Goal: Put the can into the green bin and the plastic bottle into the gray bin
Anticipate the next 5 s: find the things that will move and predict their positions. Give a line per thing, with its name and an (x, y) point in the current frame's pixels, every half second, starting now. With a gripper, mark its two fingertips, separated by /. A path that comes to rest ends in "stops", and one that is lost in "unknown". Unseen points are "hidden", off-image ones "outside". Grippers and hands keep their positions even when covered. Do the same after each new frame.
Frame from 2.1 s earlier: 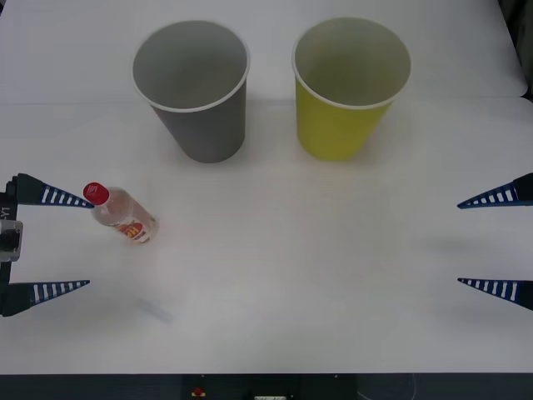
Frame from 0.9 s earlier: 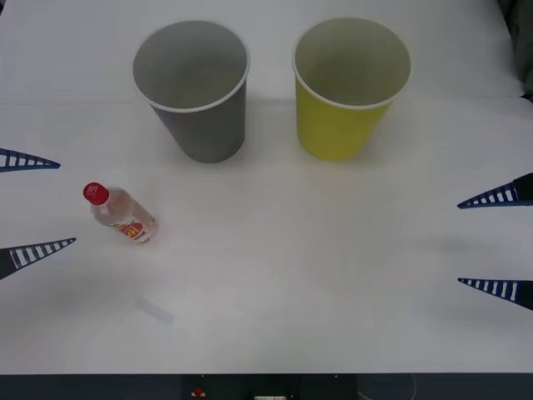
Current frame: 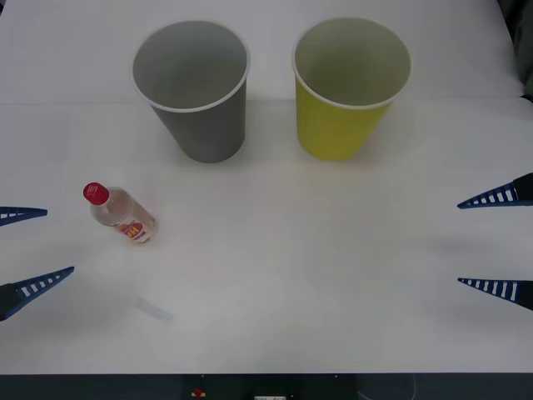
clear plastic bottle with red cap: (122, 214) (122, 214) (122, 214) (122, 214) (122, 214) (122, 214) (123, 212) (124, 210) (117, 206) (117, 185) (117, 148)
robot's left gripper: (71, 265)/(47, 213) (87, 260)/(56, 219) (113, 254)/(80, 224) (131, 244)/(99, 218) (148, 227)/(116, 202) (157, 218)/(125, 193) (148, 211)/(134, 199) (148, 210)/(140, 203) (139, 211)/(132, 204) (144, 194)/(137, 188) (149, 166)/(140, 160)

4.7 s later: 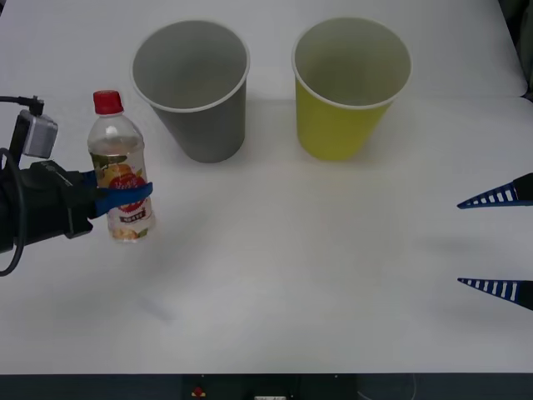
clear plastic bottle with red cap: (121, 171) (118, 124) (130, 63) (144, 17) (164, 4) (177, 22) (191, 94) (198, 117) stops
robot's left gripper: (150, 182)/(141, 176) (144, 141)/(135, 134) (153, 79)/(144, 73) (172, 32)/(162, 28) (185, 26)/(176, 22) (193, 27)/(179, 20) (209, 36)/(172, 17) (182, 76)/(149, 47) (130, 157)/(111, 110) (114, 224)/(107, 162) (98, 265)/(101, 195)

